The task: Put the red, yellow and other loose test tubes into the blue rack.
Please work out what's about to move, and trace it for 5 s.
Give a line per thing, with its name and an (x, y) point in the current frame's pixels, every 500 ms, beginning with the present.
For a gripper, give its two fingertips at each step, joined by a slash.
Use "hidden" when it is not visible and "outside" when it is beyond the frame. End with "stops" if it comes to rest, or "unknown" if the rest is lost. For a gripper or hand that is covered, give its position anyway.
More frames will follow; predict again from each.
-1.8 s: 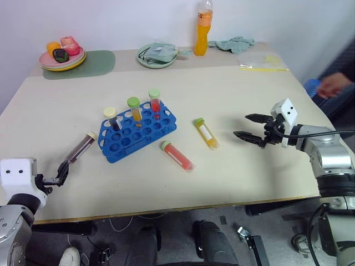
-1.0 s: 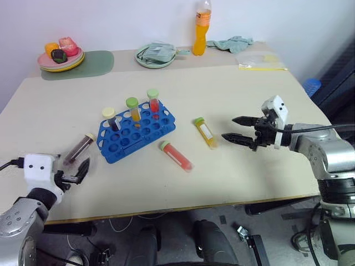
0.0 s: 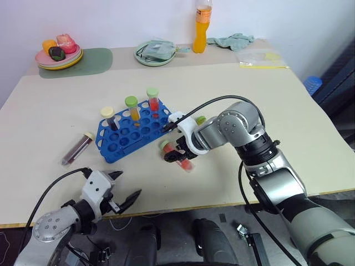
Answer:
red test tube with green cap: (177, 156) (167, 123) (163, 108) (163, 104) (163, 106) (166, 113) (164, 115) (165, 115) (164, 115) (163, 115) hidden
yellow test tube with green cap: (207, 134) (207, 134) (207, 134) (207, 134) (207, 134) (207, 134) (207, 134) (207, 134) (191, 141) (154, 131) (144, 118)
left gripper: (123, 172)/(142, 189) (126, 160)/(148, 175) (132, 153)/(155, 167) (140, 150)/(163, 165) (139, 151)/(163, 165) (139, 150)/(163, 165) (148, 152)/(169, 170) (155, 153)/(175, 171) (155, 151)/(175, 169) (147, 149)/(169, 165) (115, 143)/(140, 155)
right gripper: (165, 158)/(177, 147) (158, 125)/(169, 117) (156, 108)/(167, 103) (156, 100)/(167, 98) (157, 102)/(167, 99) (155, 103)/(173, 93) (195, 124)/(211, 114) (196, 129)/(210, 122) (182, 141)/(191, 131) (149, 135)/(156, 124) (136, 118)/(146, 109)

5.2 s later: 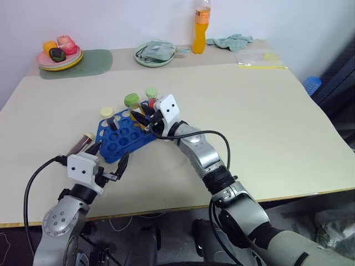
yellow test tube with green cap: (139, 114) (140, 113) (142, 116) (146, 125) (145, 125) (143, 126) (146, 125) (152, 124) stops
dark test tube with cream cap: (78, 149) (78, 149) (78, 149) (78, 149) (78, 149) (75, 150) (86, 139) (101, 125) (125, 125) (131, 126) (130, 127)
left gripper: (102, 141)/(129, 151) (102, 143)/(129, 153) (101, 145)/(129, 155) (101, 146)/(128, 156) (70, 143)/(99, 146) (79, 137)/(84, 141) (90, 132)/(97, 136) (98, 119)/(109, 122) (117, 118)/(129, 121) (124, 119)/(136, 122) (123, 121)/(135, 124)
right gripper: (130, 111)/(141, 104) (132, 111)/(143, 105) (132, 114)/(144, 105) (128, 120)/(146, 103) (108, 120)/(130, 95) (134, 127)/(148, 99) (147, 141)/(158, 115) (158, 151)/(168, 127) (164, 155)/(174, 132) (162, 153)/(173, 132) (160, 153)/(172, 132)

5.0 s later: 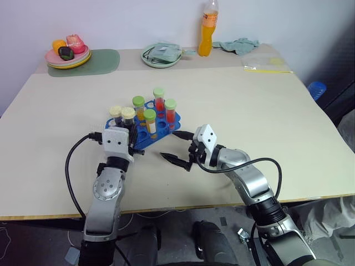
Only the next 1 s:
dark test tube with cream cap: (130, 127) (128, 135) (128, 135)
left gripper: (123, 121)/(135, 124) (112, 128)/(140, 134) (71, 155)/(99, 161)
right gripper: (160, 153)/(172, 132) (173, 151)/(183, 130) (220, 138)/(231, 121)

